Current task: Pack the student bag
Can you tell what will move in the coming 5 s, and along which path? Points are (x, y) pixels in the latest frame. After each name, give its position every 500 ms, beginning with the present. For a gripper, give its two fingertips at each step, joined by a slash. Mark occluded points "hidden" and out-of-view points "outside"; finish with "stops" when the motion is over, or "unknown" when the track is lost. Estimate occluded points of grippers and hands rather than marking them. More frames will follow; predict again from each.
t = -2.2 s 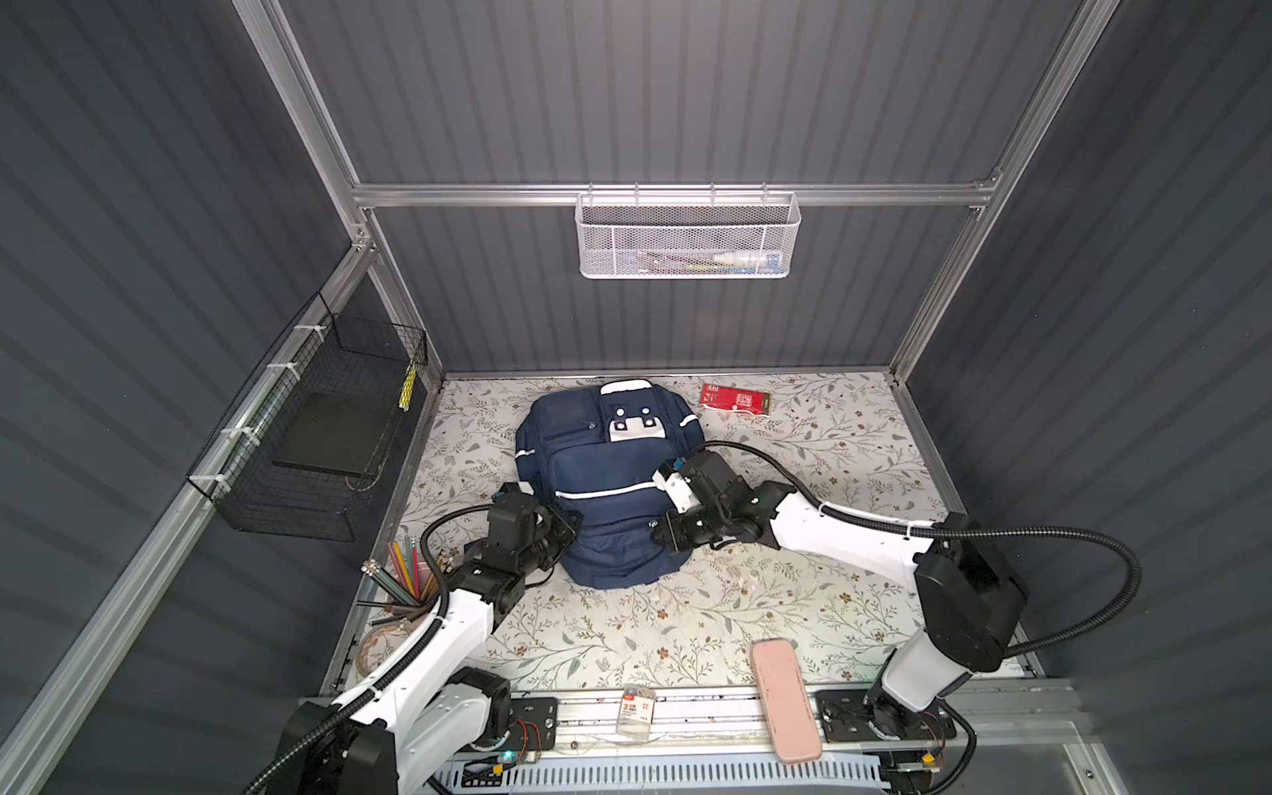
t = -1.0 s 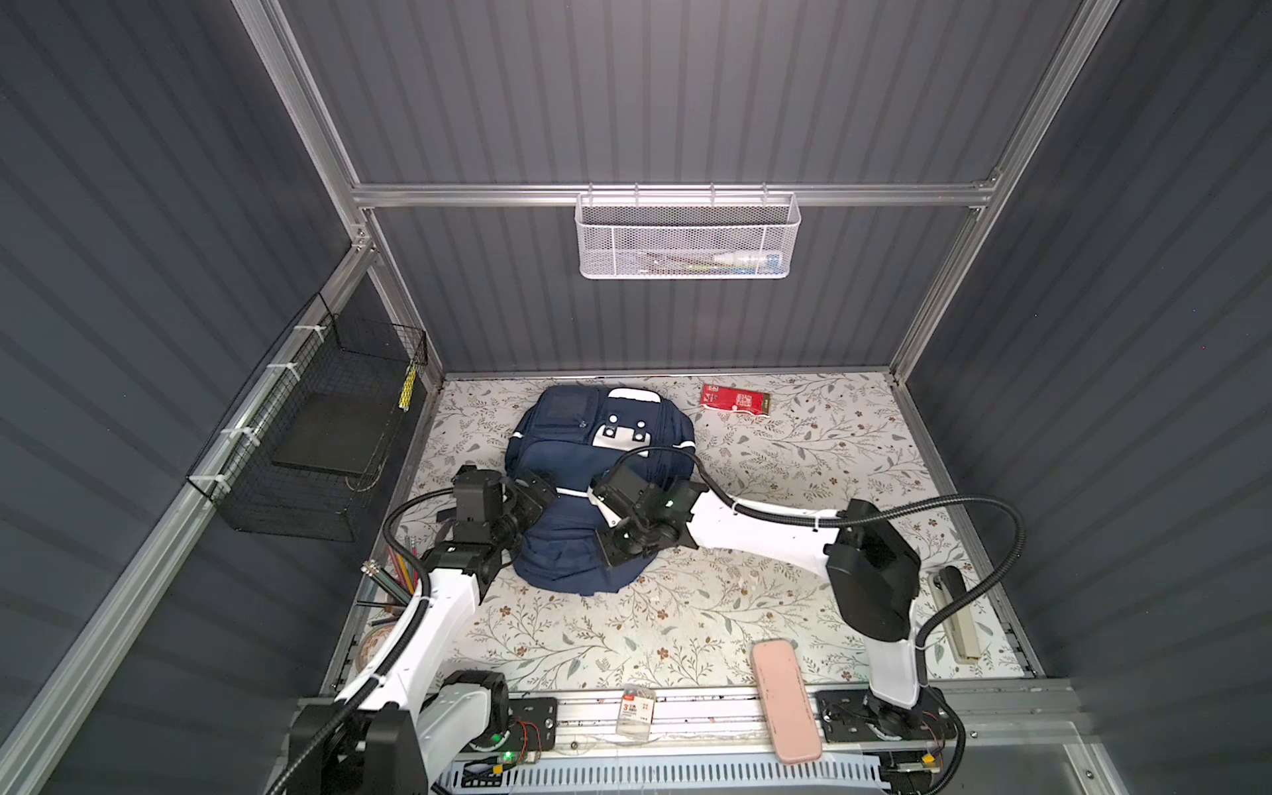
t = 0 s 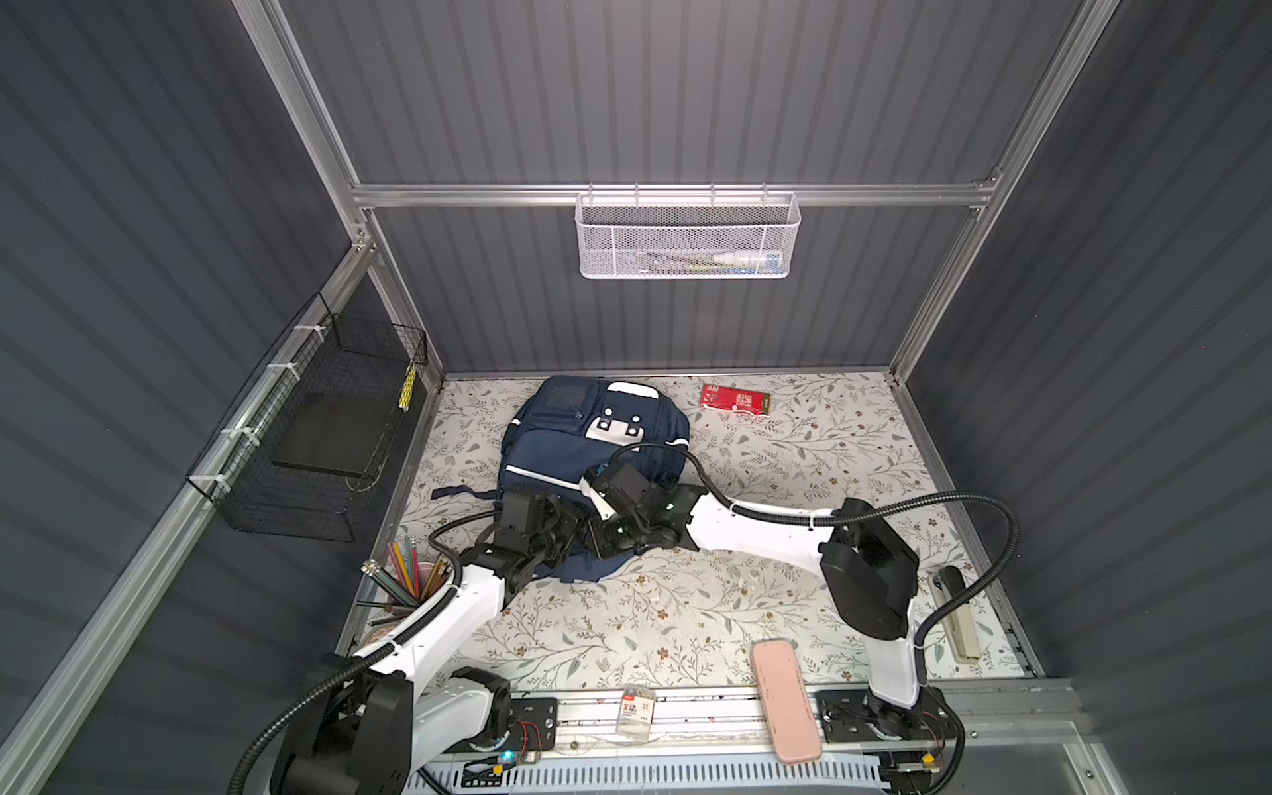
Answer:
right gripper: (592, 537)/(600, 549) (620, 542)/(628, 554) (628, 546)/(635, 558) (604, 545)/(612, 557) (592, 548)/(600, 560) (592, 554)/(600, 564) (598, 549)/(606, 559) (606, 543)/(614, 555) (632, 539)/(640, 551) (669, 514)/(677, 526) (681, 509)/(689, 521)

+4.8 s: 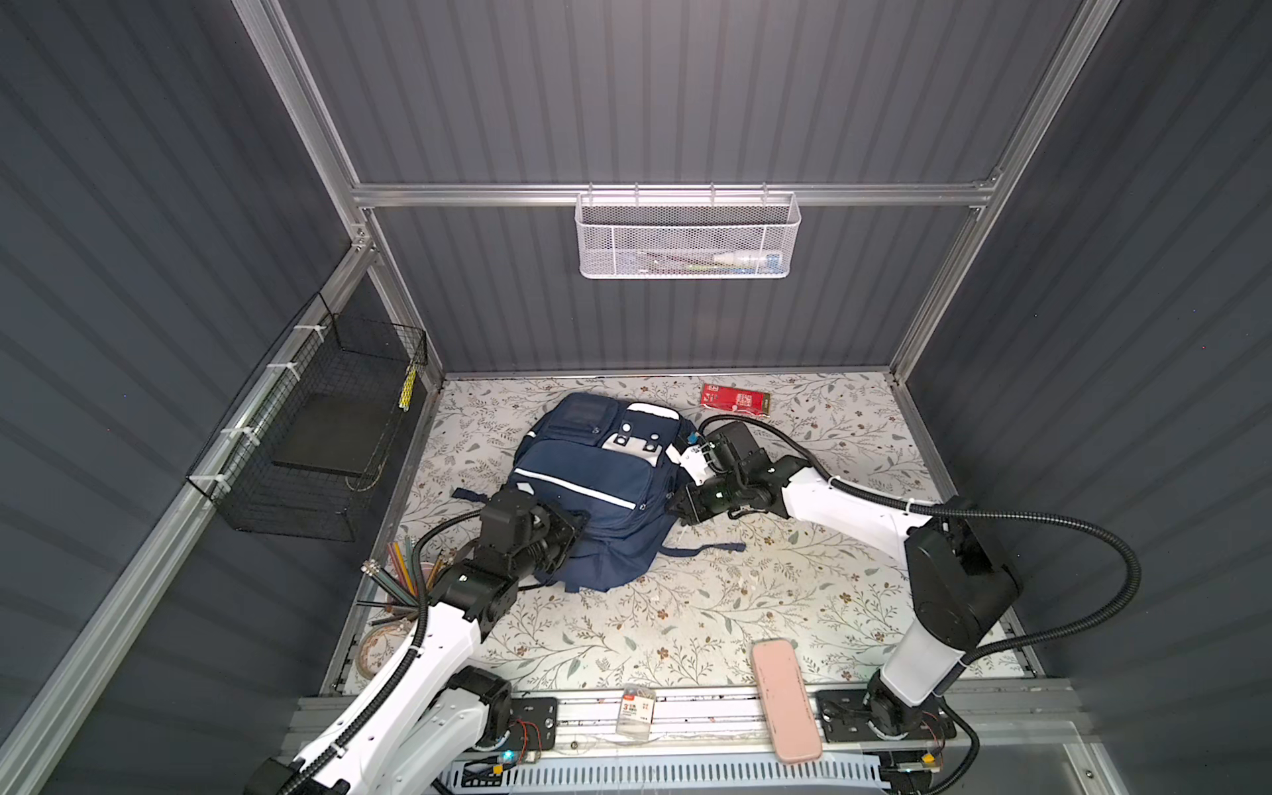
navy blue backpack: (602, 489) (622, 493) (655, 493) (674, 491) (676, 491) (666, 491) (656, 487) stops
left gripper: (574, 531)/(570, 541) (586, 529)/(582, 539) (581, 500)/(578, 510) (607, 482)/(612, 494) (628, 487)/(636, 500) (608, 473)/(613, 486) (594, 464)/(598, 477) (619, 506)/(622, 520) (634, 541)/(636, 553) stops
right gripper: (676, 505)/(684, 517) (691, 518)/(699, 530) (714, 535)/(721, 548) (730, 535)/(735, 549) (714, 502)/(717, 516) (686, 490)/(690, 504) (669, 491)/(675, 505) stops

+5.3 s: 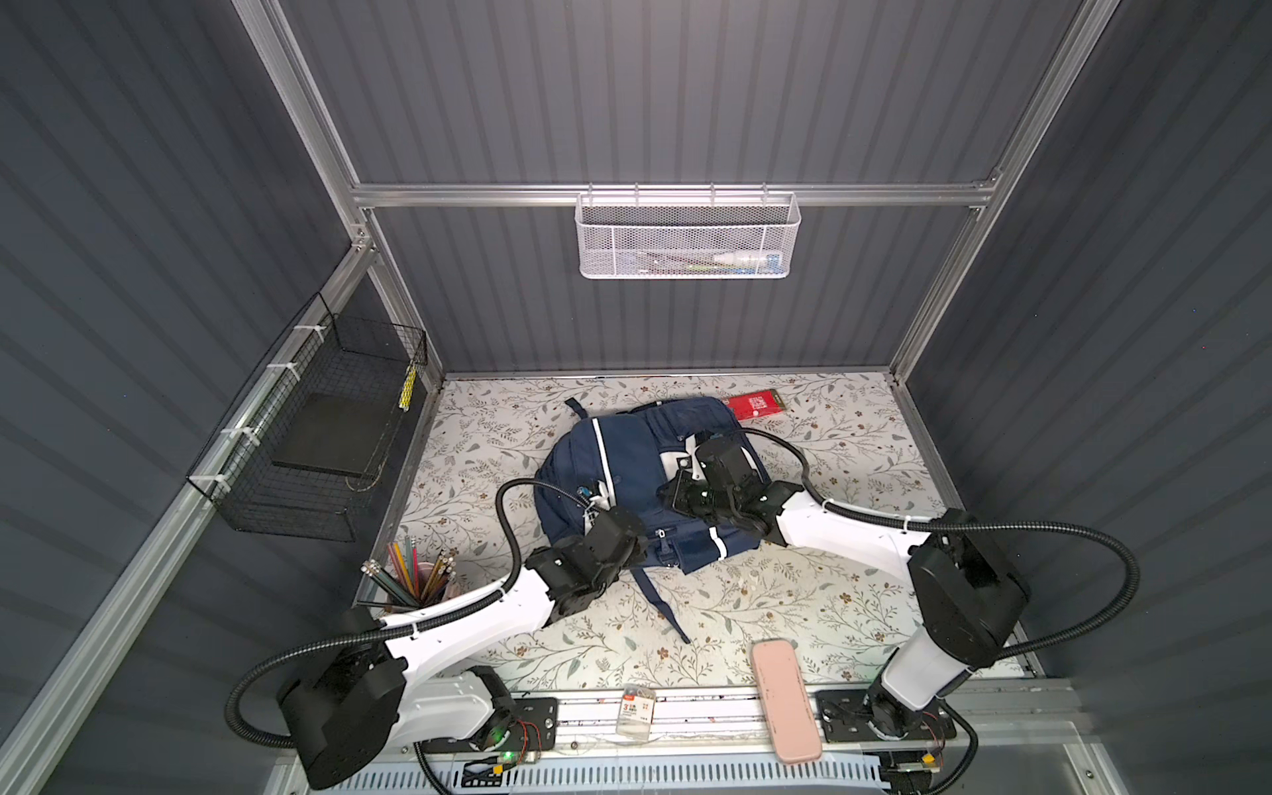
left gripper: (644, 539)/(646, 549) (606, 533)/(606, 545) (604, 531)/(604, 545) (622, 540)/(622, 554) (638, 545)/(638, 558) (628, 536)/(628, 550) (608, 516)/(608, 528) (588, 495)/(588, 507) (573, 512)/(573, 524) (617, 531)/(617, 543) (617, 530)/(617, 542)
right gripper: (662, 491)/(668, 503) (670, 495)/(676, 507) (668, 497)/(674, 509) (668, 483)/(675, 496) (678, 509)/(685, 522) (671, 534)/(677, 546) (683, 542)/(690, 554) (696, 551)/(704, 562) (687, 552)/(695, 564) (653, 540)/(661, 552) (676, 538)/(684, 550)

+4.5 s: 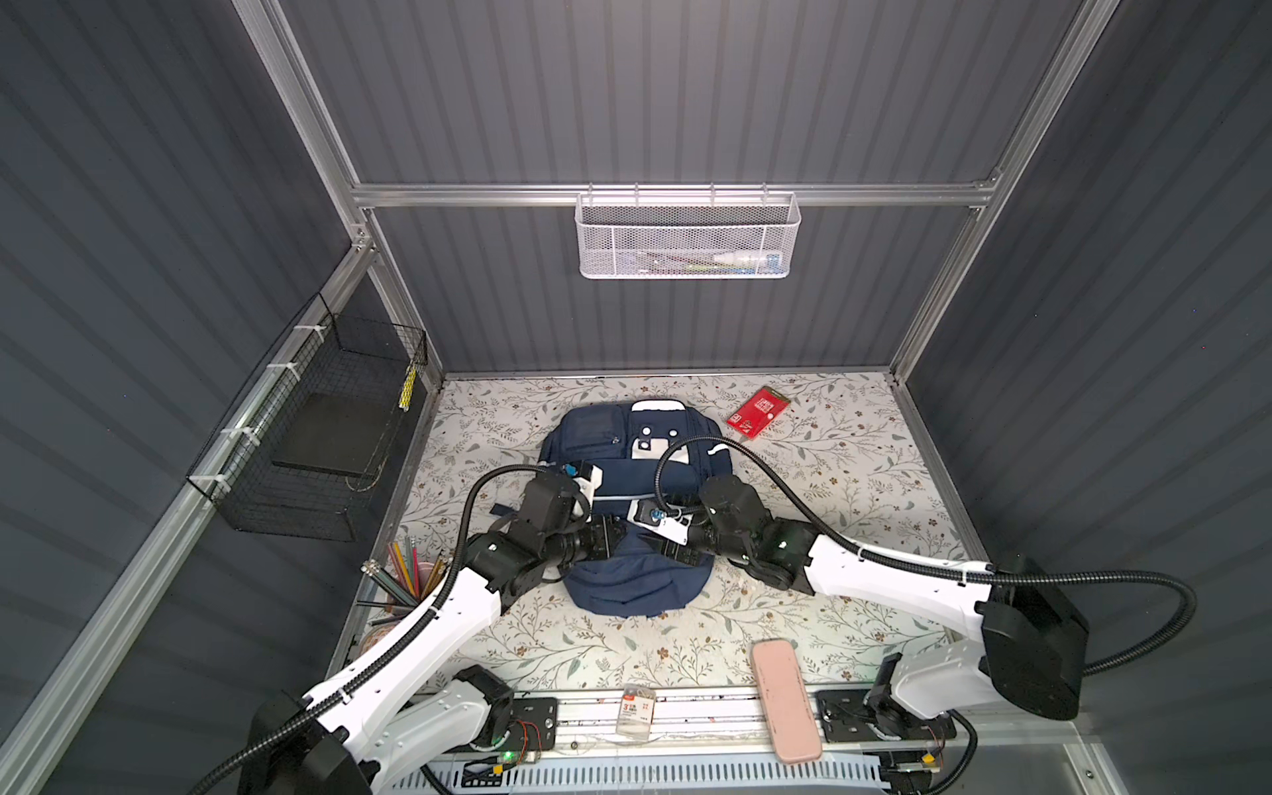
left gripper: (616, 531)/(616, 543) (620, 531)/(620, 543) (594, 520)/(594, 532) (619, 535)/(619, 547) (612, 525)/(612, 537) (596, 511)/(596, 523) (601, 510)/(598, 524) (664, 539)/(652, 558) (697, 504)/(678, 531) (700, 501)/(680, 530) (694, 512)/(675, 535)
right gripper: (652, 541)/(660, 553) (675, 538)/(682, 550) (693, 533)/(699, 545) (678, 527)/(686, 539) (663, 541)/(671, 553) (667, 544)/(675, 556) (690, 528)/(697, 542) (738, 471)/(744, 494) (780, 426)/(773, 446) (765, 394)/(758, 412) (746, 393)/(752, 411)

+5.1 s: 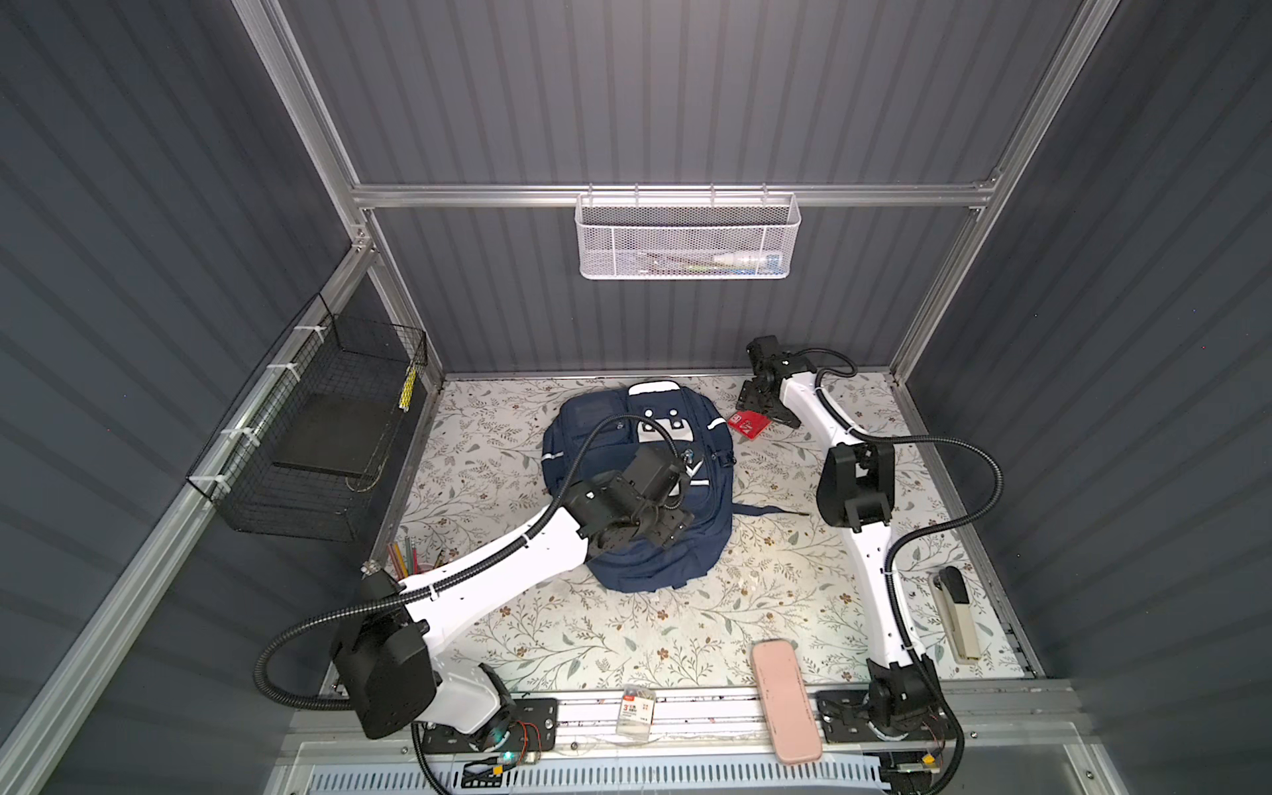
flat red box: (757, 413) (758, 415) (758, 419) (758, 422) (759, 424) (759, 426) (759, 430) (771, 459) (791, 505) stops
left gripper: (692, 517)/(674, 537) (687, 518)/(669, 540) (685, 519)/(667, 542) (684, 519)/(667, 543) (685, 519)/(667, 543) (683, 521)/(666, 545) (682, 522)/(664, 545) (705, 509)/(689, 530) (743, 485)/(731, 507) (761, 475)/(757, 499) (766, 477)/(761, 502)
right gripper: (741, 396)/(751, 413) (745, 405)/(755, 422) (757, 418)/(760, 436) (753, 424)/(757, 442) (739, 418)/(747, 438) (738, 422)/(746, 442) (739, 424)/(748, 444) (750, 448)/(757, 469) (767, 485)/(769, 509) (799, 471)/(823, 501) (796, 474)/(818, 502)

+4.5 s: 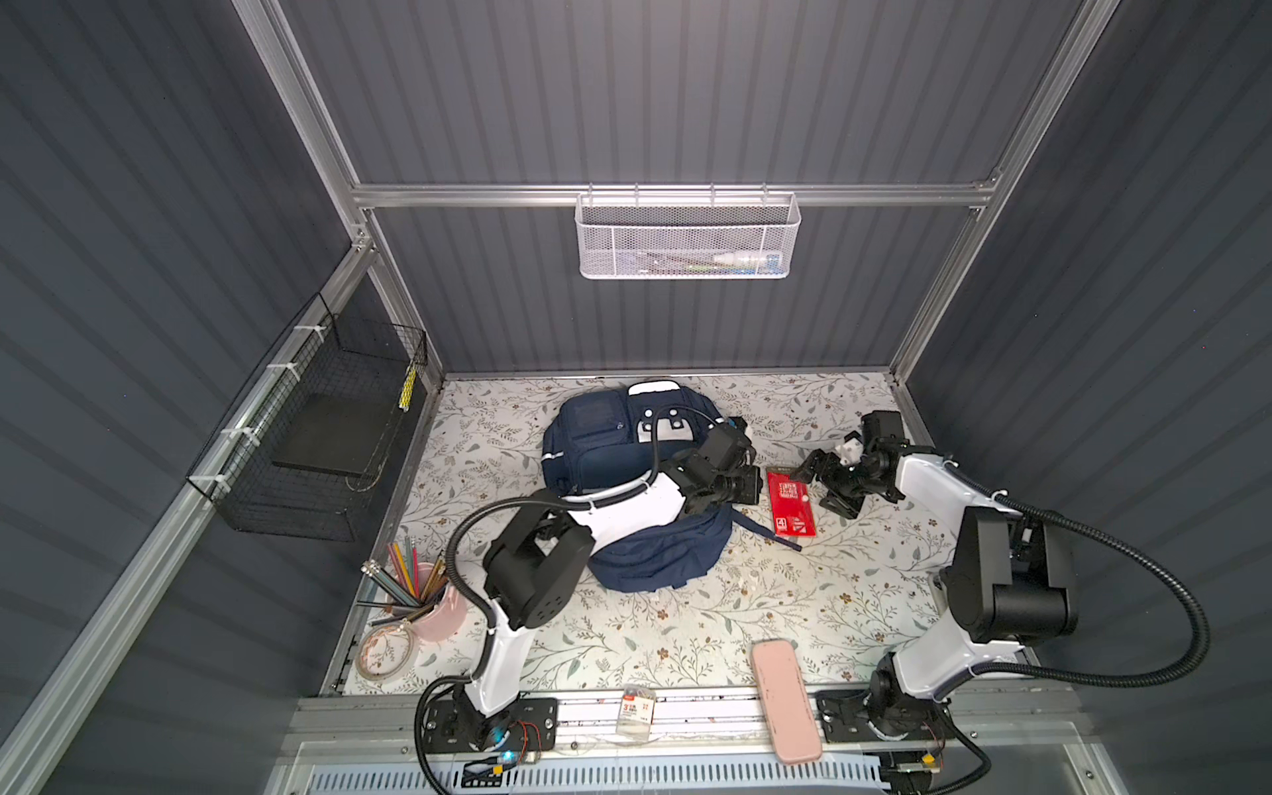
flat red box: (789, 503) (786, 500) (782, 496) (779, 493) (779, 495) (775, 495) (777, 493) (777, 491) (787, 488) (799, 483) (811, 479)
left gripper: (761, 475)/(757, 499) (766, 477)/(761, 502) (772, 479)/(765, 504) (777, 481)/(769, 507) (775, 485)/(767, 509) (767, 469)/(761, 489) (767, 475)/(761, 495) (766, 480)/(760, 500) (754, 480)/(745, 500) (740, 480)/(726, 500) (725, 479)/(708, 499)
right gripper: (799, 471)/(823, 501) (796, 474)/(818, 502) (792, 476)/(812, 503) (789, 479)/(807, 505) (793, 483)/(809, 507) (793, 487)/(807, 509) (787, 483)/(801, 505) (779, 478)/(796, 503) (786, 475)/(802, 499) (796, 472)/(812, 494) (807, 469)/(821, 489)

